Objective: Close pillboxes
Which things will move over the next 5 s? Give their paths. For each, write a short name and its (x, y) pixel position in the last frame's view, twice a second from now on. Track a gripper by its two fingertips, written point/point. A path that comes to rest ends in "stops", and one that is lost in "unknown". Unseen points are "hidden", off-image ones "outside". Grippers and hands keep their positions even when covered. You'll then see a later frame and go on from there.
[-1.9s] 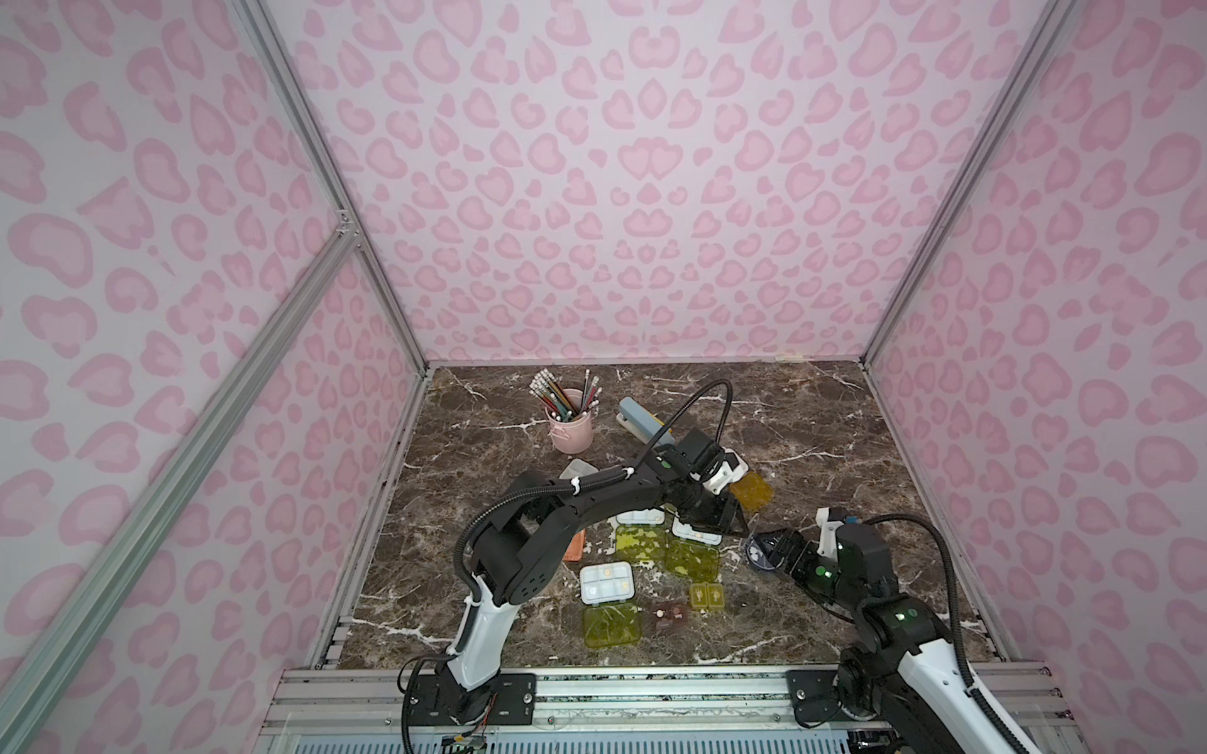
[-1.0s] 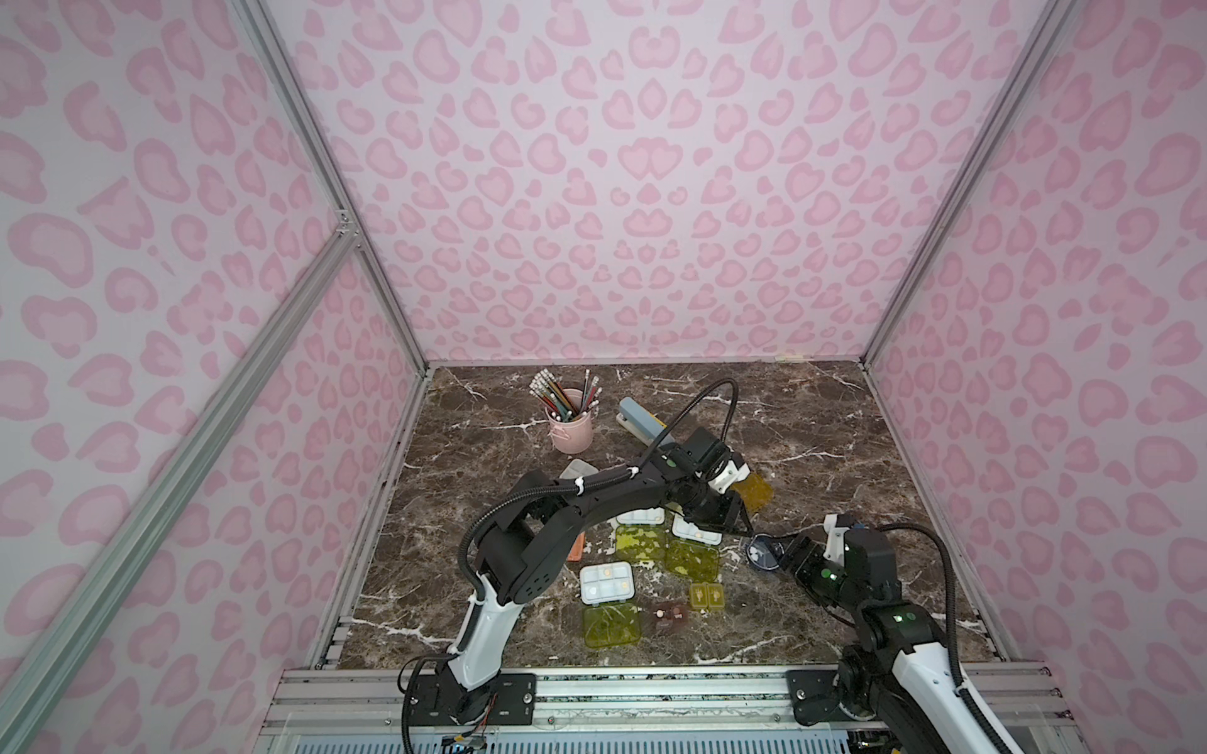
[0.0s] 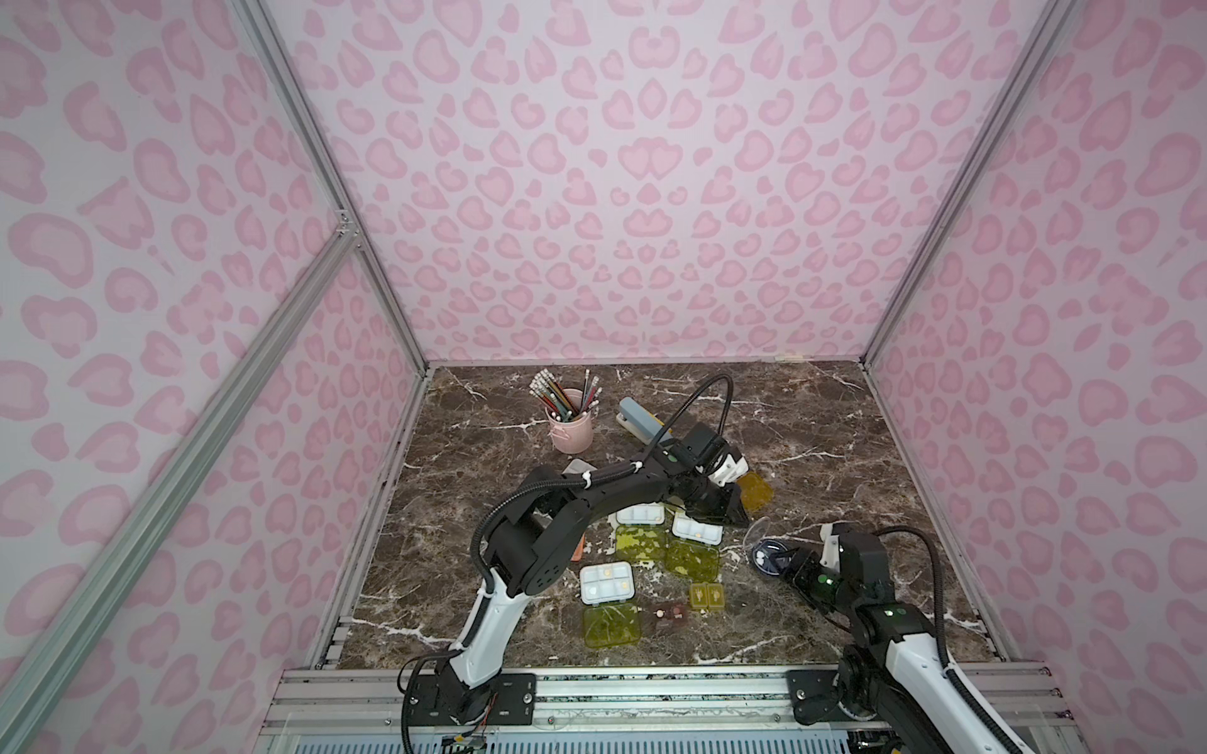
robot's left gripper: (744, 525)/(749, 525) (735, 516)/(740, 517) (744, 524)/(749, 525) (747, 530)/(752, 531) (753, 525)/(758, 525) (762, 543)/(766, 543) (762, 550)/(765, 551) (760, 547)/(763, 547) (756, 548)/(760, 549) (721, 519)/(724, 519) (680, 513)/(682, 513)

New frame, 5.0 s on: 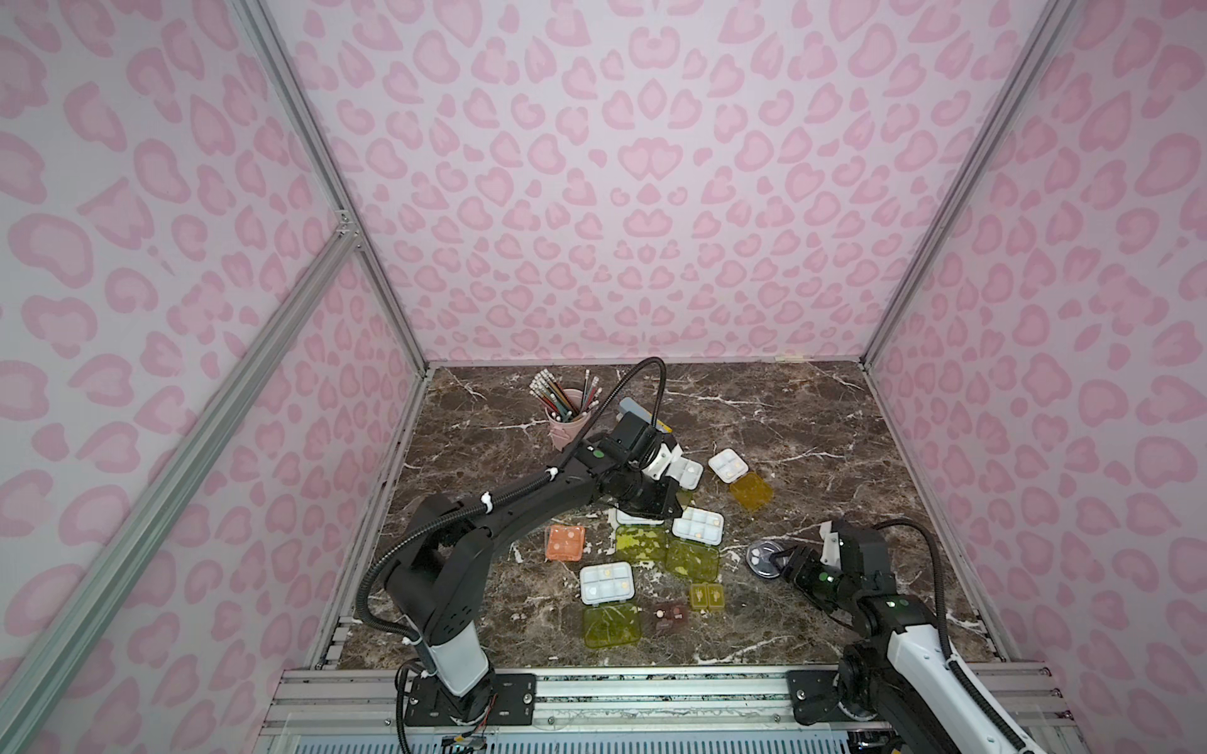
robot's left gripper: (680, 513)/(682, 513) (634, 493)/(636, 493) (610, 483)/(612, 482) (601, 485)/(603, 485) (597, 488)/(600, 488) (591, 498)/(602, 496) (613, 553)/(637, 555) (631, 579)/(664, 595) (654, 590)/(686, 612) stops
robot's right gripper: (771, 558)/(788, 574) (766, 556)/(782, 570) (768, 558)/(779, 568) (767, 558)/(778, 567) (772, 531)/(785, 542) (750, 515)/(765, 522) (712, 557)/(729, 558) (704, 583)/(724, 582) (710, 590)/(732, 592) stops

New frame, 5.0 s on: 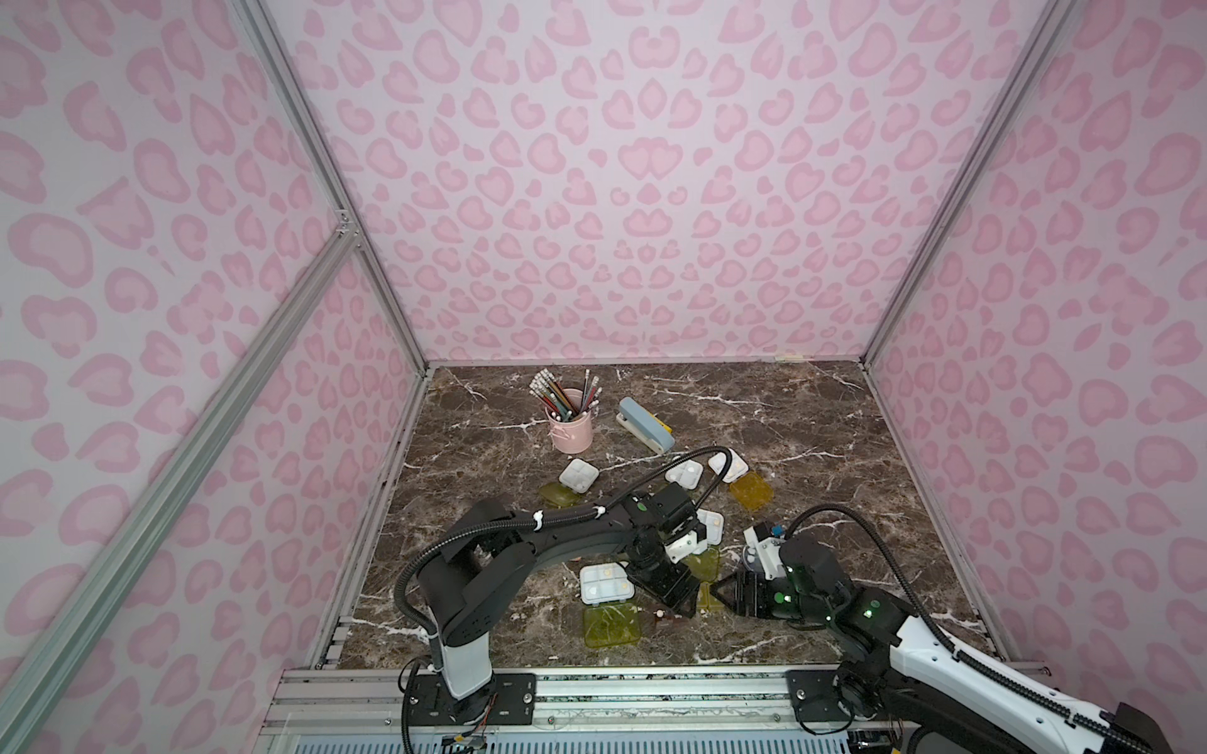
robot's left gripper: (663, 595)/(692, 615) (668, 597)/(691, 613) (665, 601)/(686, 616) (663, 601)/(682, 614) (658, 592)/(682, 609) (653, 597)/(672, 611) (654, 600)/(669, 611) (656, 602)/(668, 611) (657, 601)/(669, 608) (657, 594)/(667, 600) (658, 590)/(667, 596)

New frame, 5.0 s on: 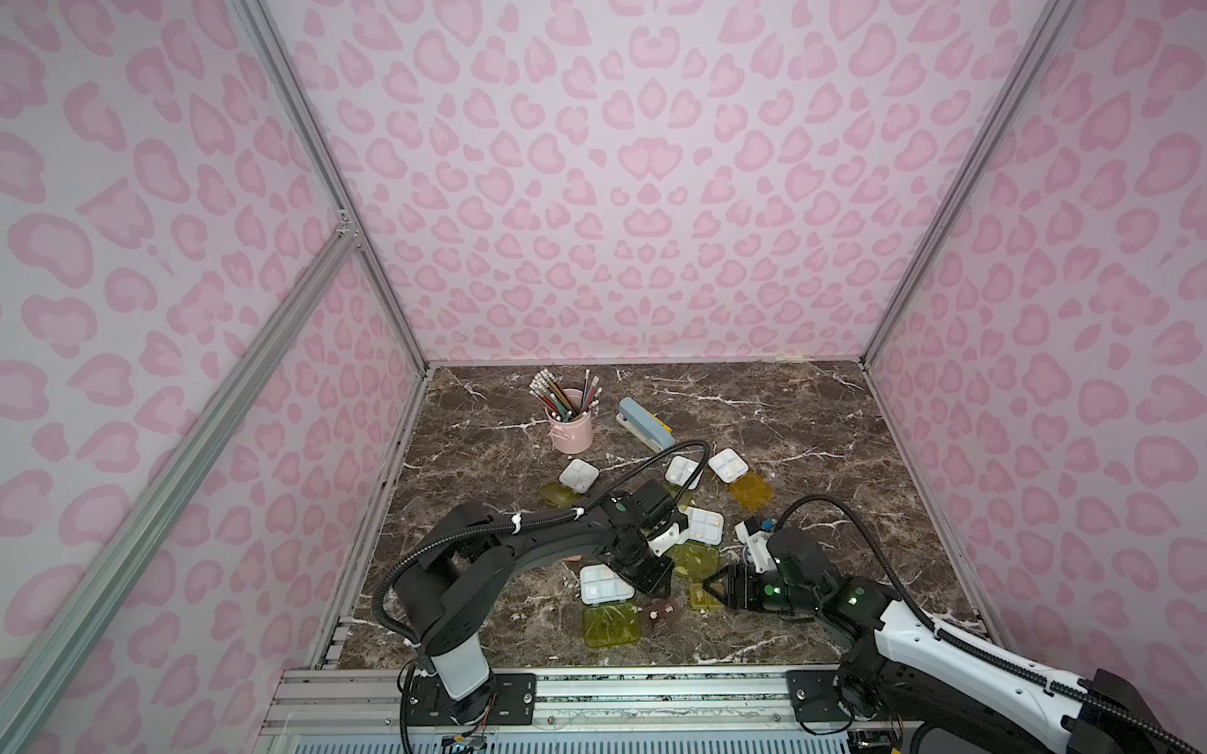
robot's left gripper: (658, 590)/(667, 596) (658, 580)/(668, 587) (650, 567)/(661, 575) (603, 583)/(628, 603) (618, 594)/(642, 615) (633, 604)/(657, 626) (639, 606)/(663, 629) (643, 614)/(665, 640) (641, 610)/(662, 636) (639, 605)/(661, 631) (634, 601)/(657, 626)
robot's right gripper: (704, 585)/(725, 588) (703, 585)/(725, 588) (693, 583)/(708, 584) (659, 594)/(661, 594) (670, 604)/(671, 604) stops

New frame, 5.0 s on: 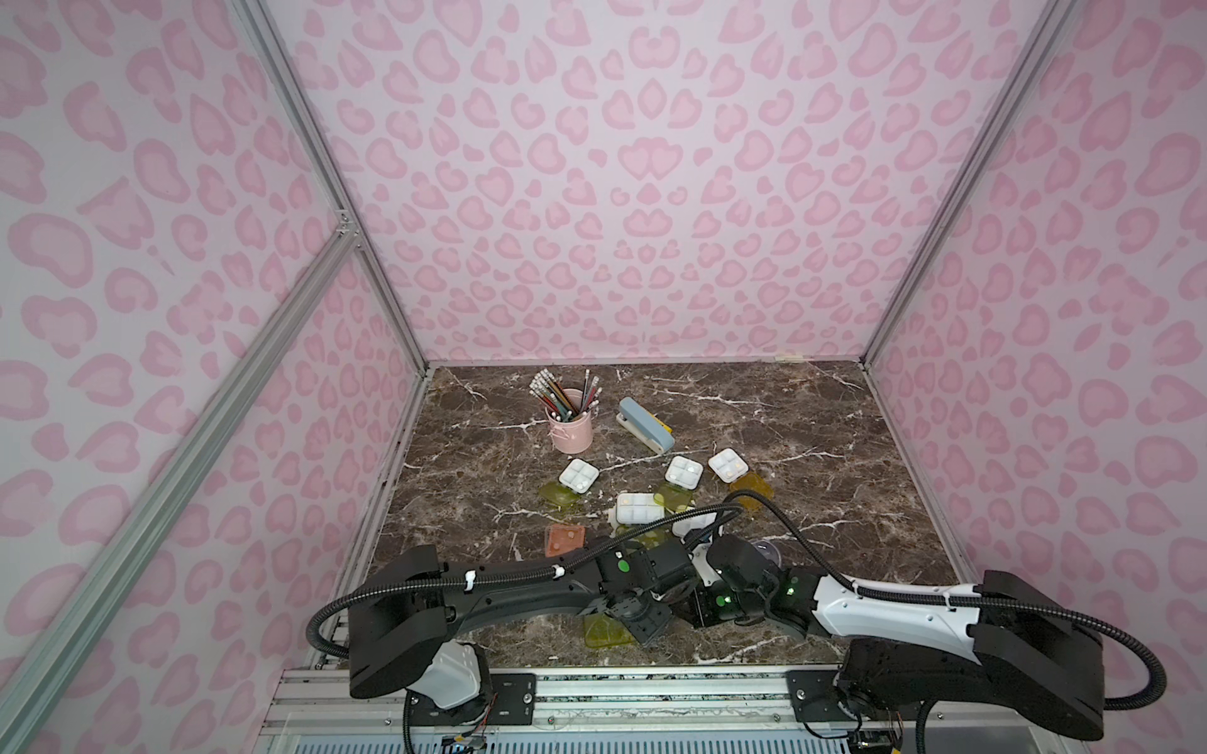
robot's left gripper: (634, 601)/(657, 626) (635, 597)/(658, 622) (634, 592)/(658, 614) (630, 593)/(654, 614) (628, 597)/(651, 617) (629, 599)/(653, 618) (632, 599)/(656, 618) (631, 597)/(654, 617) (634, 574)/(659, 594) (624, 570)/(649, 588) (607, 577)/(635, 592)
robot's right gripper: (670, 609)/(675, 608) (670, 609)/(675, 608) (670, 608)/(675, 607) (670, 608)/(675, 607) (670, 609)/(675, 608) (670, 608)/(675, 607) (670, 607)/(675, 606) (669, 606)/(674, 605) (665, 573)/(671, 572) (672, 545)/(680, 544) (662, 541)/(677, 540)

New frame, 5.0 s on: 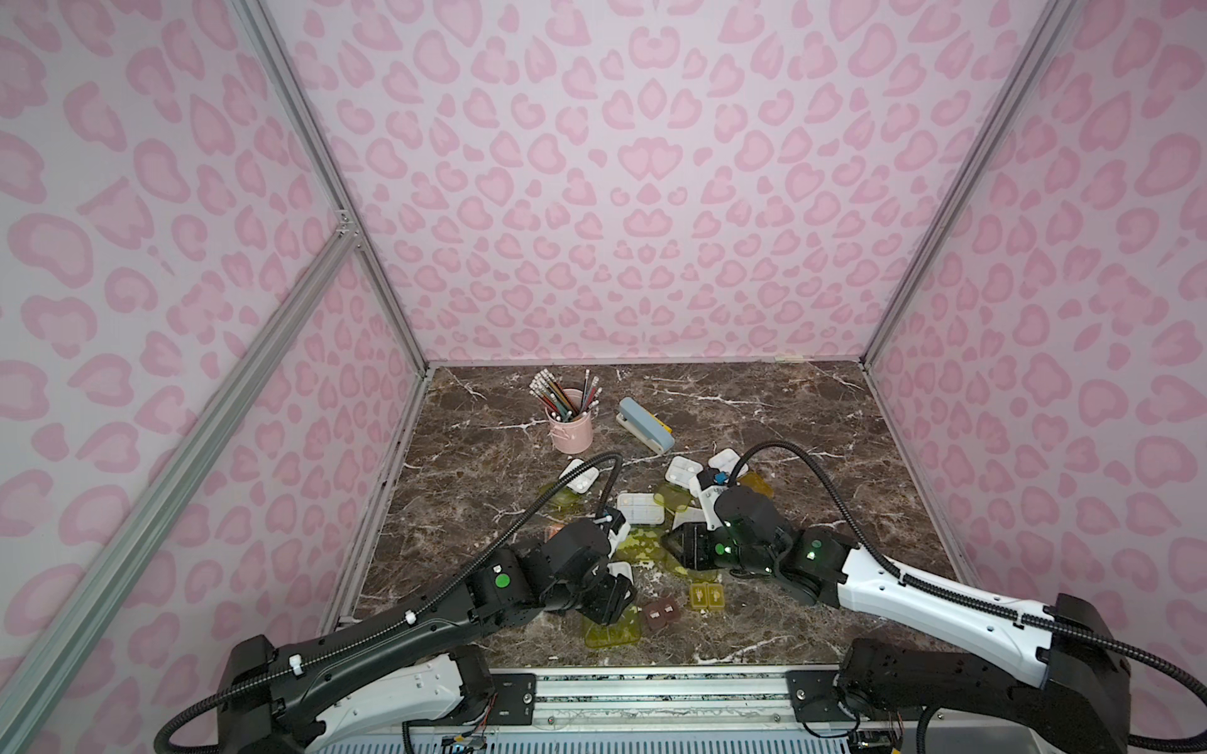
robot's left gripper: (607, 577)/(635, 592) (566, 580)/(605, 573) (568, 593)/(602, 576) (570, 600)/(604, 581) (580, 595)/(611, 578) (586, 589)/(615, 574) (583, 585)/(607, 574) (583, 586)/(598, 579) (590, 578)/(599, 574) stops
robot's right gripper: (662, 541)/(677, 540) (639, 566)/(658, 562) (632, 596)/(650, 589) (626, 593)/(645, 586) (625, 586)/(644, 580) (614, 587)/(632, 581) (609, 585)/(627, 580) (615, 584)/(632, 580) (624, 593)/(642, 587) (585, 652)/(600, 634) (553, 664)/(571, 638)

